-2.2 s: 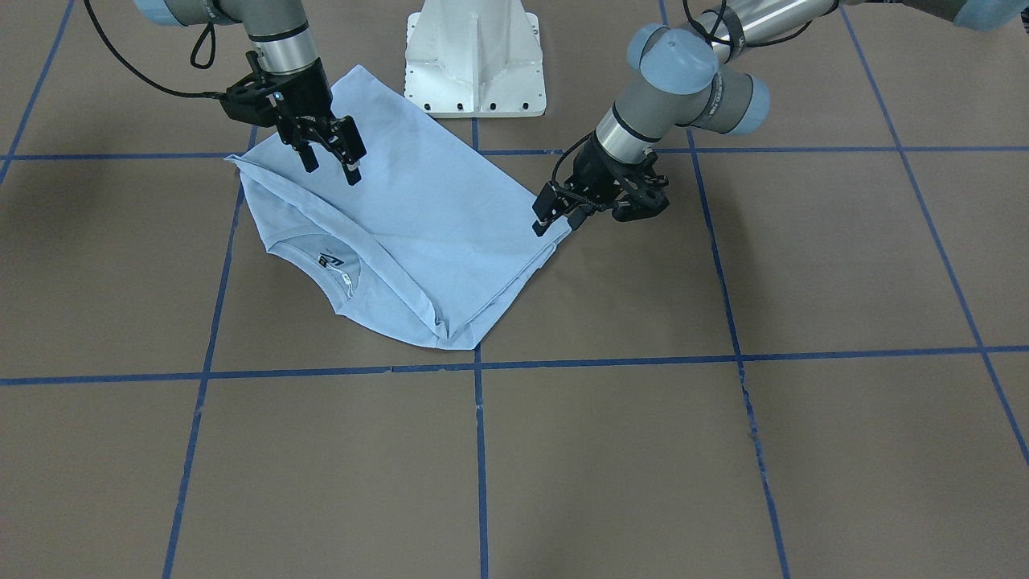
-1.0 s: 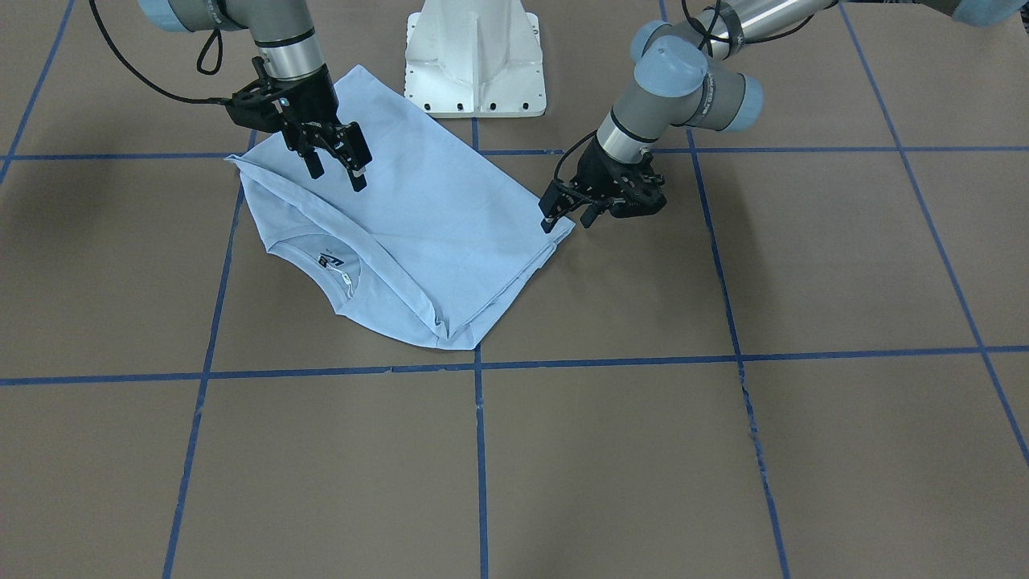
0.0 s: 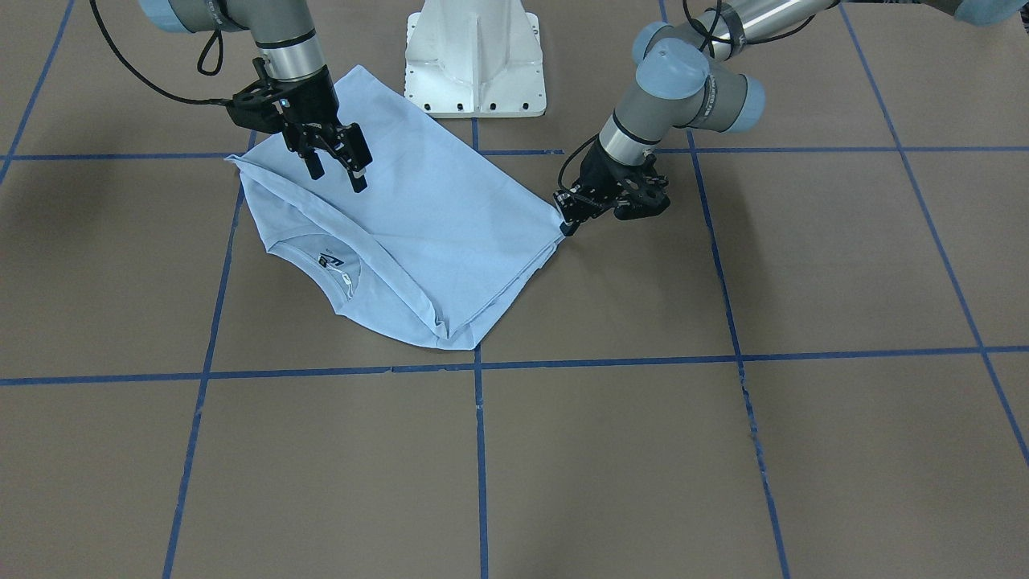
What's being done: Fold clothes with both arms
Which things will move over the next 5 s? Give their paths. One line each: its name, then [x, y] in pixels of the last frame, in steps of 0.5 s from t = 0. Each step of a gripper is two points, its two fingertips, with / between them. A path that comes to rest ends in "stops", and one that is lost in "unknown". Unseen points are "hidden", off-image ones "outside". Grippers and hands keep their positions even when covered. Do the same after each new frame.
light blue T-shirt: [400, 217] [430, 247] [459, 277] [476, 299] [483, 312] [490, 326] stops
robot's left gripper: [564, 236]/[564, 236] [581, 248]/[581, 248] [627, 330]/[627, 330] [614, 439]/[613, 439] [623, 471]/[621, 471] [633, 444]/[610, 449] [634, 437]/[611, 442] stops
robot's right gripper: [360, 192]/[321, 181] [359, 194]/[320, 182] [357, 196]/[318, 184] [369, 200]/[330, 189] [393, 203]/[353, 193] [431, 206]/[386, 201] [442, 191]/[393, 198] [431, 195]/[403, 201] [417, 201]/[410, 203] [404, 202]/[403, 202] [409, 200]/[395, 203]

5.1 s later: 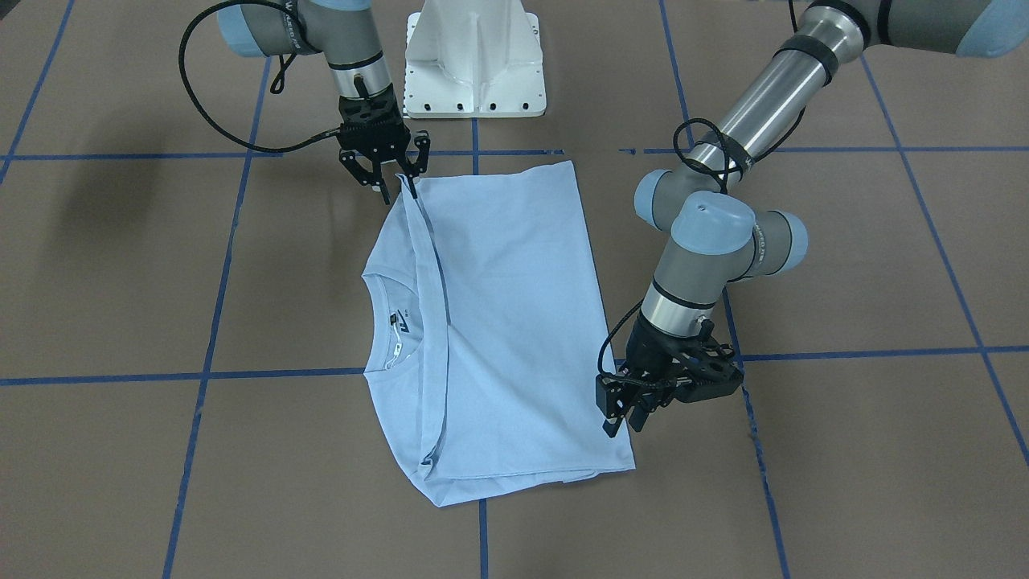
robot's right gripper: [412, 200]/[394, 204] [427, 202]/[397, 209] [411, 207]/[411, 207] [392, 207]/[392, 207] [379, 207]/[378, 208] [404, 202]/[377, 206] [415, 204]/[397, 207] [405, 207]/[405, 207] [392, 207]/[392, 207] [377, 206]/[377, 206] [380, 203]/[380, 203]

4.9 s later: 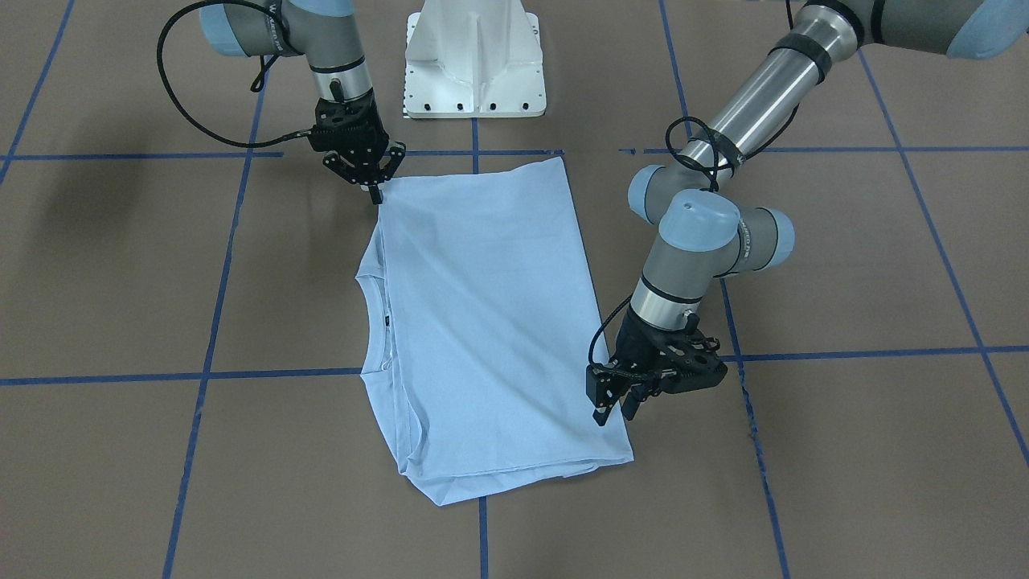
robot's left gripper: [625, 419]/[599, 424] [625, 419]/[599, 424] [625, 419]/[599, 424] [625, 419]/[598, 424] [625, 419]/[598, 424] [623, 418]/[596, 423] [621, 416]/[594, 421] [621, 415]/[594, 420] [619, 414]/[591, 419] [564, 331]/[540, 334] [538, 231]/[513, 231]
robot's right gripper: [379, 204]/[379, 204] [382, 202]/[382, 202] [410, 196]/[379, 193] [412, 200]/[374, 193] [414, 202]/[380, 195] [411, 201]/[384, 196] [408, 200]/[388, 196] [407, 198]/[395, 196] [409, 194]/[407, 193] [406, 188]/[404, 187] [404, 184]/[403, 184]

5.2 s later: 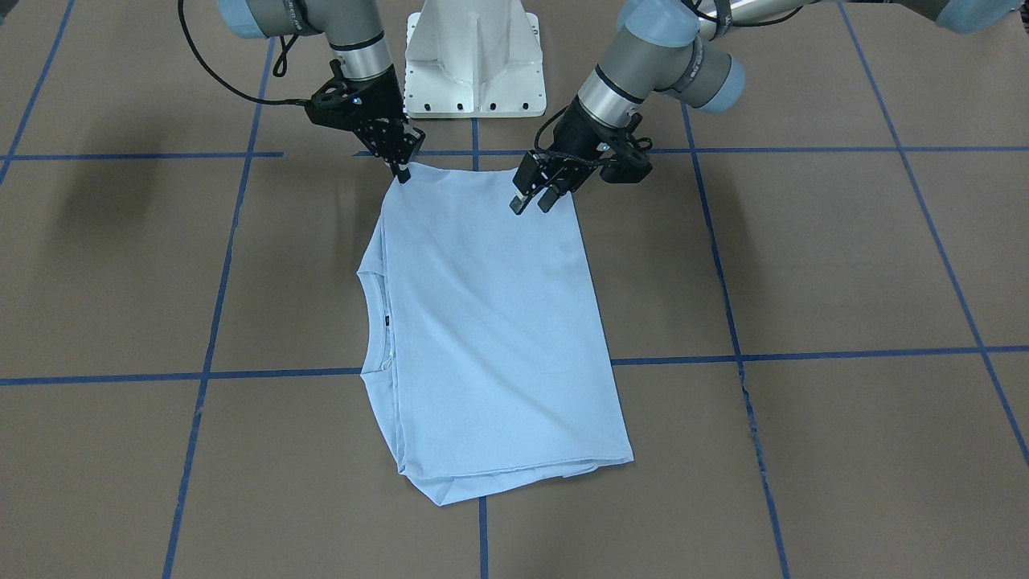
light blue T-shirt: [489, 331] [486, 323] [482, 316] [480, 309] [477, 304] [476, 300] [475, 298] [473, 294] [470, 288] stops
robot's left gripper: [539, 213]/[513, 214] [550, 183]/[523, 189] [556, 170]/[531, 180] [568, 171]/[544, 182] [563, 153]/[541, 165] [556, 140]/[536, 150] [557, 146]/[540, 155] [550, 151]/[548, 153] [546, 124]/[546, 124] [544, 106]/[543, 106] [553, 177]/[552, 178]
robot's right gripper: [404, 183]/[403, 182] [403, 176]/[401, 176] [408, 163]/[406, 163] [404, 154]/[402, 154] [404, 151]/[402, 150] [403, 148]/[402, 148] [400, 147]/[398, 146] [401, 145]/[399, 145] [408, 125]/[406, 124] [395, 97]/[393, 97] [387, 148]/[386, 147]

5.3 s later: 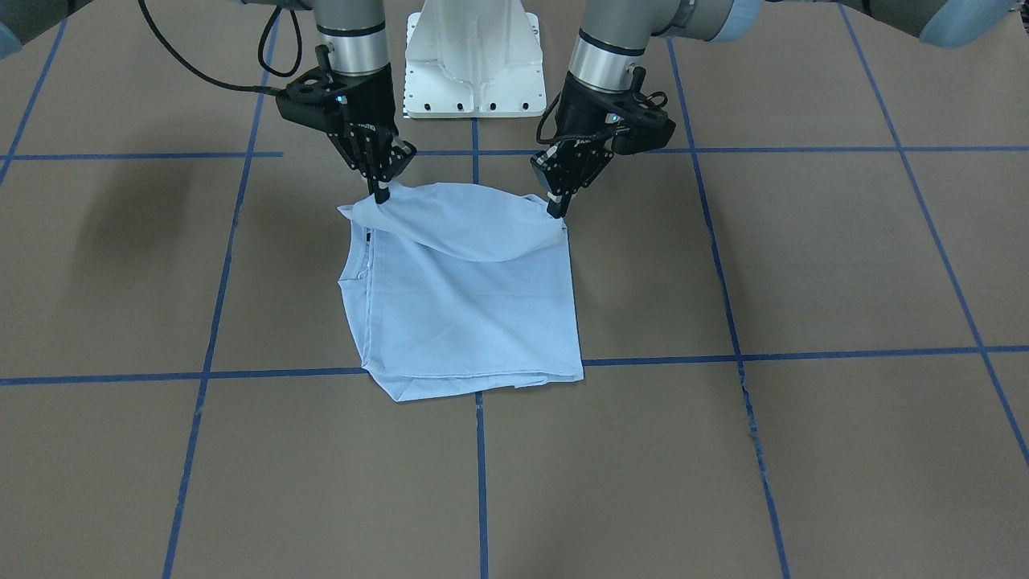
light blue T-shirt: [461, 291] [460, 304] [459, 317] stops
robot's left gripper: [555, 217]/[554, 217] [555, 284]/[554, 284] [603, 376]/[578, 384] [626, 346]/[575, 354] [720, 315]/[661, 306] [940, 320]/[866, 303] outside outside outside outside outside
robot's right gripper: [382, 201]/[380, 200] [389, 284]/[387, 283] [395, 398]/[380, 393] [351, 416]/[295, 401] [132, 391]/[67, 385] outside outside outside stops

